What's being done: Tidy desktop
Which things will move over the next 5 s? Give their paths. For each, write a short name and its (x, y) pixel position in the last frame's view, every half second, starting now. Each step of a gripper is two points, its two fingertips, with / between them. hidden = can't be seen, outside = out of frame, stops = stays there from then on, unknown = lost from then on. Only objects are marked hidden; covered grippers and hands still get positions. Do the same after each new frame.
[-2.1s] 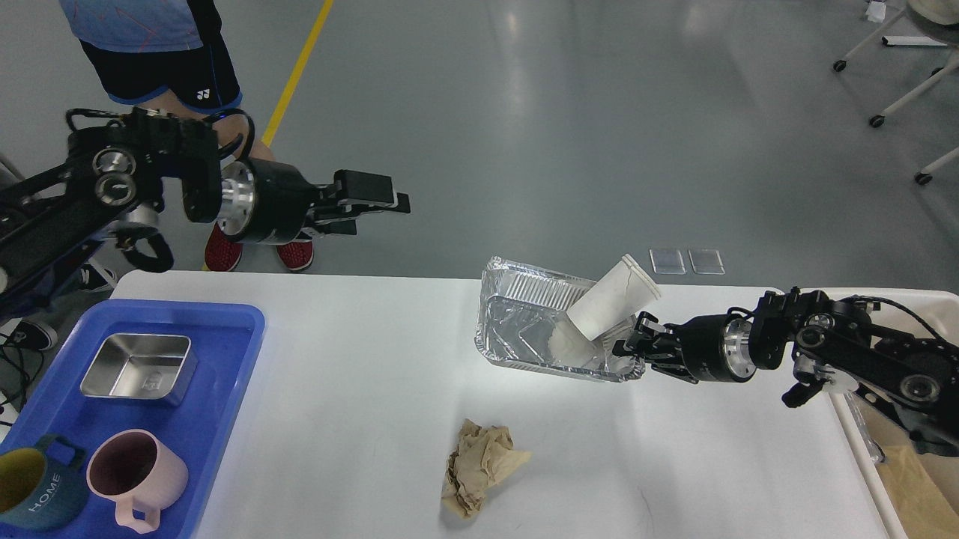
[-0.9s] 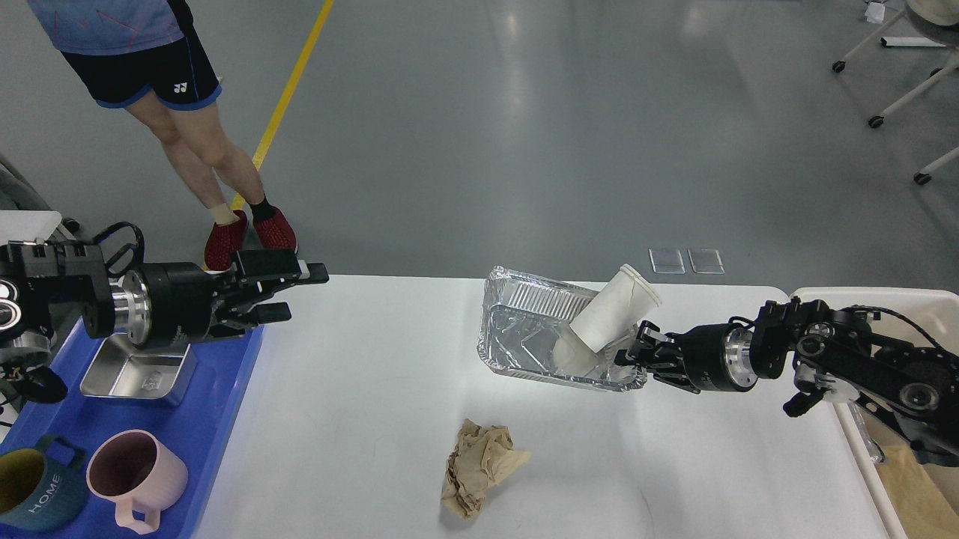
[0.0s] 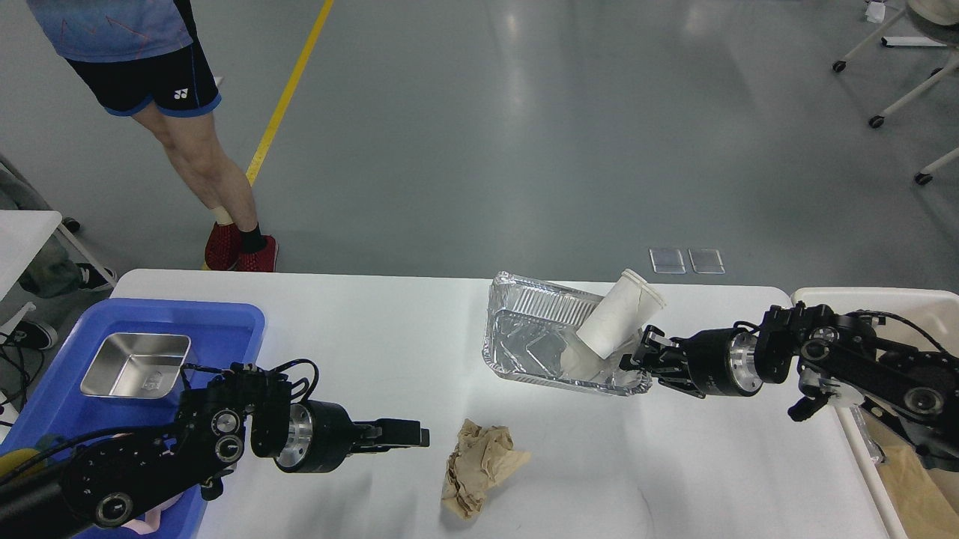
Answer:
crumpled brown paper: (481, 467) (482, 467) (490, 467) (495, 469) (448, 434) (398, 395) (327, 303) (304, 237) (411, 261) (519, 312) (536, 304)
robot's left gripper: (428, 435)/(380, 441) (460, 436)/(413, 443) (495, 443)/(447, 449) (508, 458)/(470, 461) (490, 468)/(490, 468) (432, 428)/(431, 428) (323, 291)/(322, 291) (255, 207)/(254, 207) (423, 251)/(421, 251) (520, 305)/(519, 305) (538, 293)/(507, 303)

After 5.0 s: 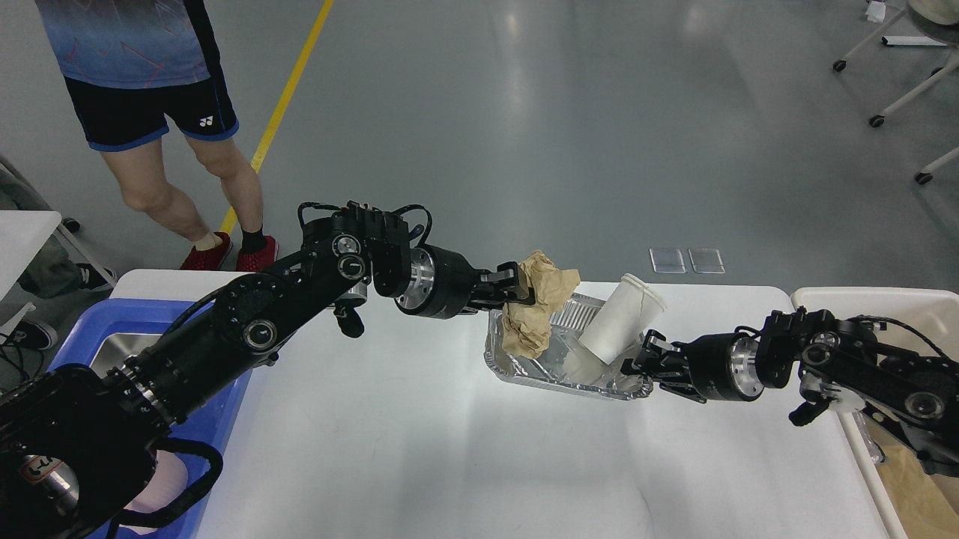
aluminum foil tray: (566, 338) (565, 341) (566, 338) (568, 337) (605, 316) (687, 293) (857, 327) (948, 365) (884, 445) stops
white paper cup: (620, 319) (623, 320) (626, 319) (628, 319) (668, 301) (754, 289) (915, 358) hidden (900, 458) (890, 463) (890, 463)
crumpled brown paper: (536, 304) (559, 346) (560, 339) (562, 338) (600, 317) (685, 294) (857, 328) (949, 362) hidden hidden hidden
robot's left gripper: (538, 293)/(506, 302) (544, 295)/(494, 311) (517, 190)/(493, 242) (320, 160)/(354, 215) (257, 192)/(302, 235) (273, 204)/(317, 246) (277, 208)/(321, 249) (288, 210)/(331, 252) (287, 211)/(331, 252) (283, 219)/(327, 260) (282, 222)/(326, 262)
robot's right gripper: (620, 364)/(620, 364) (620, 364)/(620, 364) (619, 363)/(619, 363) (620, 363)/(620, 363) (622, 359)/(622, 359) (726, 320)/(726, 320) (904, 380)/(904, 380) outside outside (921, 275)/(899, 331) (845, 187)/(806, 236)

